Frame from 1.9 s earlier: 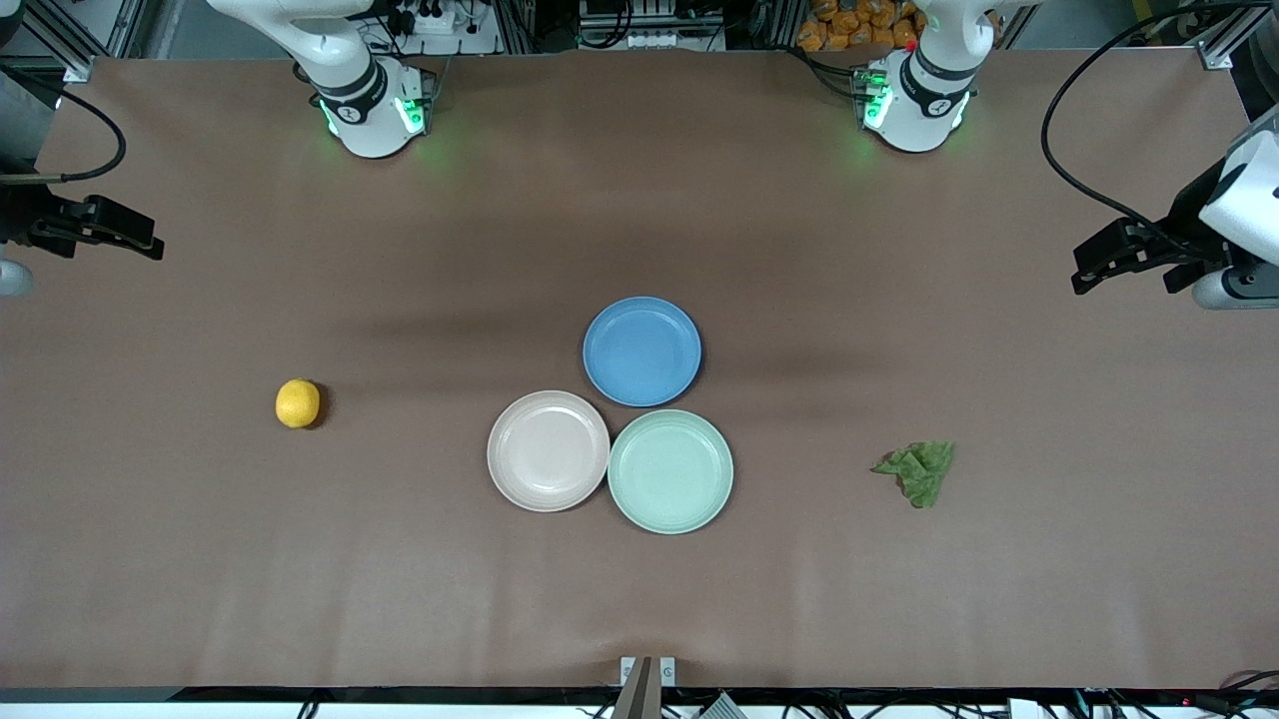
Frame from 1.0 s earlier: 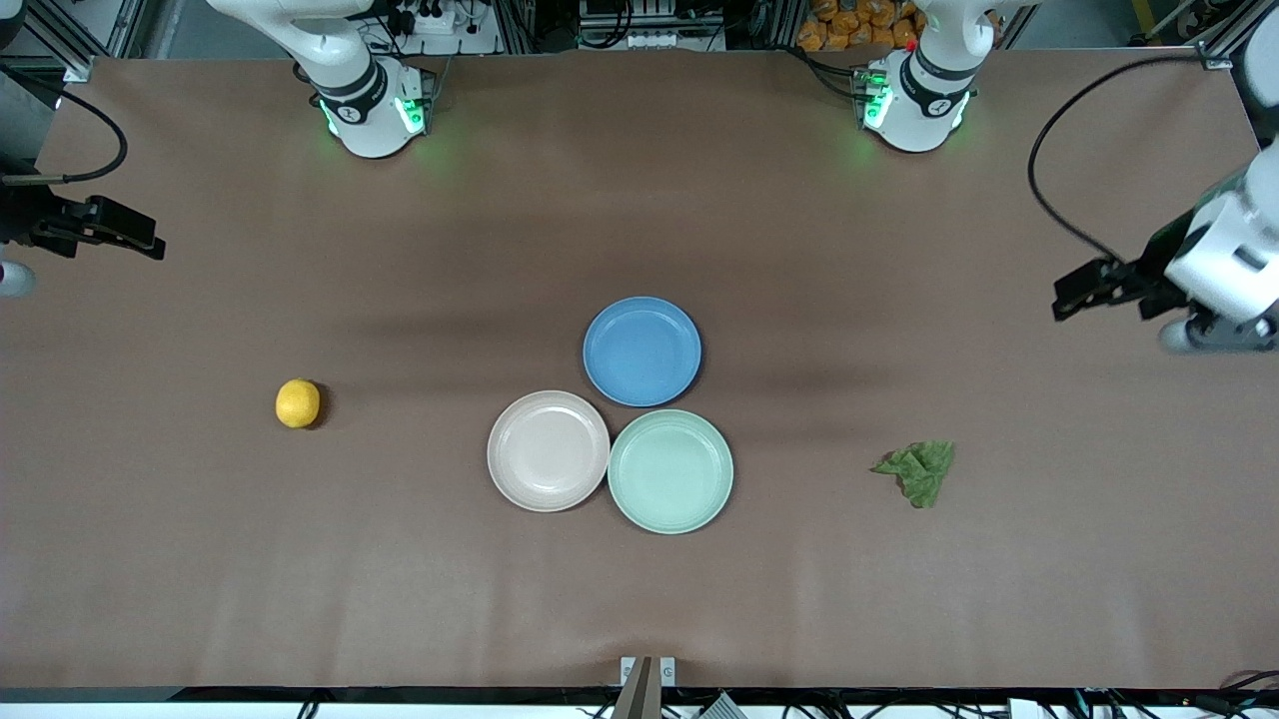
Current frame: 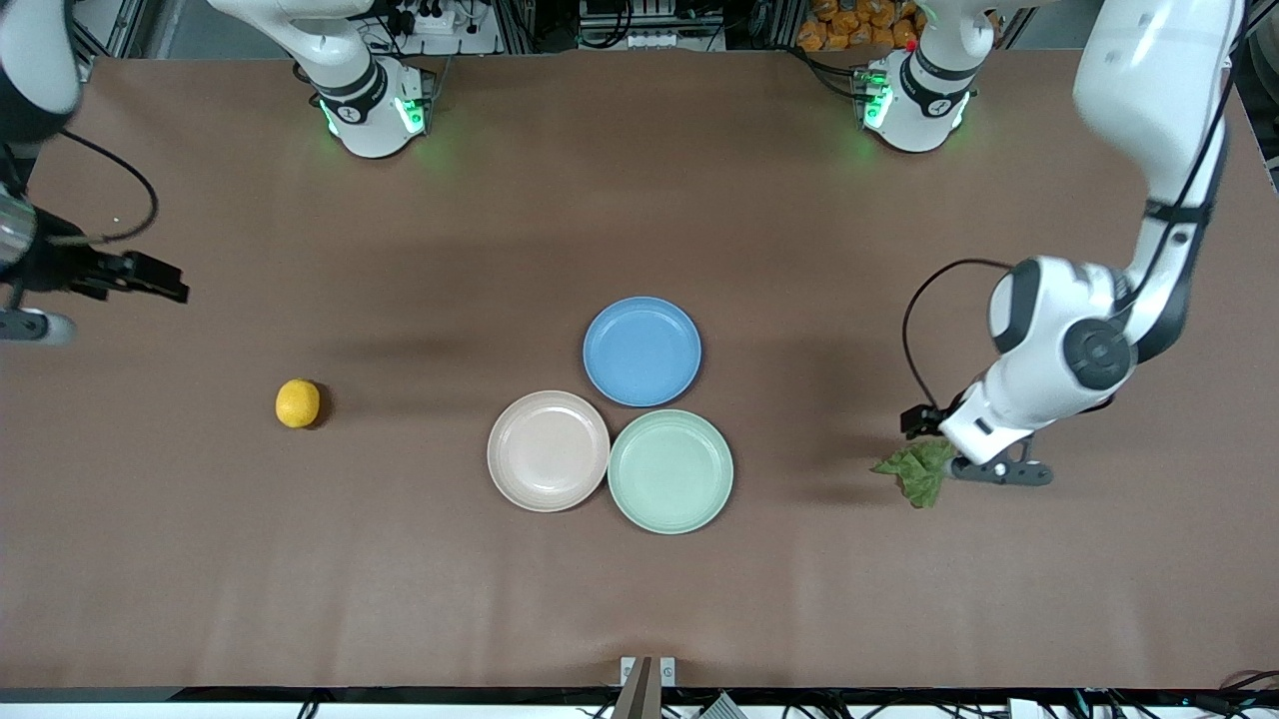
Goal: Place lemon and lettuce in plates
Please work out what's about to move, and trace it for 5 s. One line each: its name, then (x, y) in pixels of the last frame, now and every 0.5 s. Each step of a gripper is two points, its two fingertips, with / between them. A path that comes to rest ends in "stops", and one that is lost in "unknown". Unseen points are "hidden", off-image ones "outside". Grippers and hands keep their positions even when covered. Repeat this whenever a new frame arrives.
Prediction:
green lettuce leaf: (917, 471) (915, 473) (915, 475) (915, 477) (914, 480) (886, 483) (818, 479) (741, 462) (690, 463) (686, 475) (685, 478)
robot's left gripper: (908, 436)/(966, 441) (898, 452)/(952, 459) (897, 461)/(948, 468) (899, 467)/(921, 470) (914, 476)/(917, 476) (888, 482)/(890, 482) (821, 476)/(824, 477) (742, 452)/(745, 452) (692, 452)/(695, 453) (677, 463)/(717, 471) (729, 489)/(794, 491)
robot's right gripper: (111, 293)/(184, 295) (155, 329)/(222, 331) (195, 364)/(257, 366) (229, 398)/(286, 398) (251, 421)/(305, 421) (258, 421)/(311, 420) (258, 419)/(309, 417) (265, 420)/(316, 417) (270, 419)/(317, 417) (284, 419)/(313, 418) (274, 425)/(304, 423)

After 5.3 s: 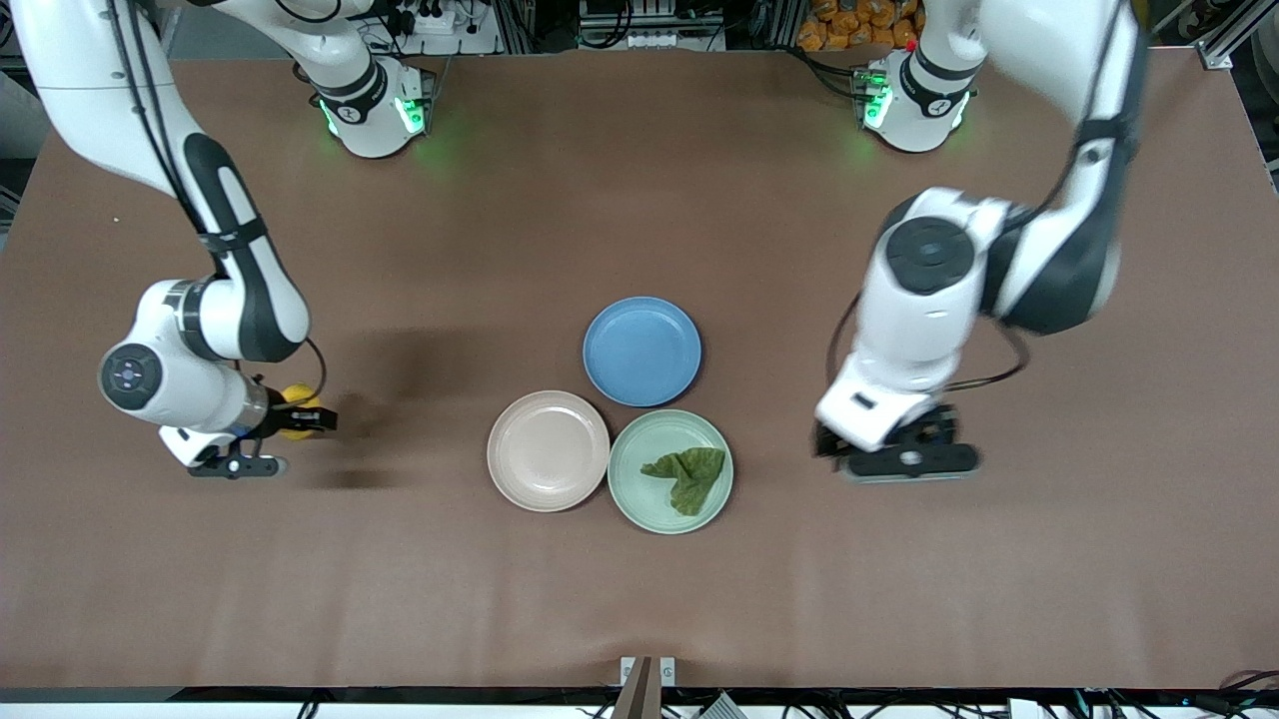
yellow lemon: (298, 411) (377, 411) (456, 410) (500, 411) (531, 415) (548, 428) (555, 441) stops
robot's left gripper: (839, 465)/(912, 462) (992, 406)/(1076, 405) (1022, 342)/(1104, 342) (1034, 311)/(1120, 316) (1060, 302)/(1150, 306) (1052, 294)/(1139, 299) (1052, 290)/(1139, 296) (1056, 290)/(1143, 295) (1054, 289)/(1142, 295) (1056, 288)/(1145, 294) (1066, 288)/(1156, 293)
robot's right gripper: (292, 428)/(323, 427) (364, 427)/(395, 430) (454, 428)/(484, 429) (495, 422)/(525, 421) (525, 431)/(555, 430) (541, 447)/(570, 447) (538, 448)/(576, 448) (527, 451)/(578, 451) (519, 452)/(571, 454) (487, 455)/(540, 460) (447, 456)/(501, 460)

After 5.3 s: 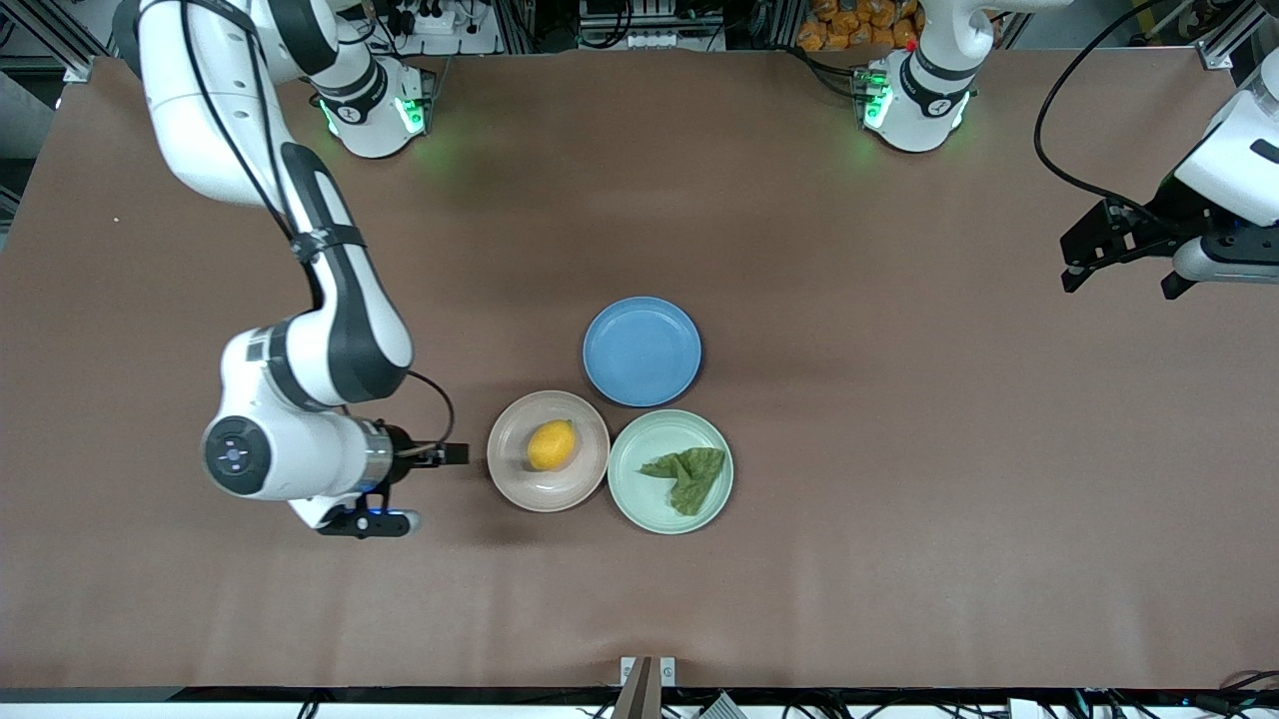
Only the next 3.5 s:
robot's right gripper: (407, 455)/(463, 454) (305, 454)/(364, 447) (201, 415)/(265, 406) (156, 347)/(228, 335) (117, 298)/(196, 289) (95, 267)/(176, 257) (107, 271)/(189, 260) (72, 268)/(155, 262)

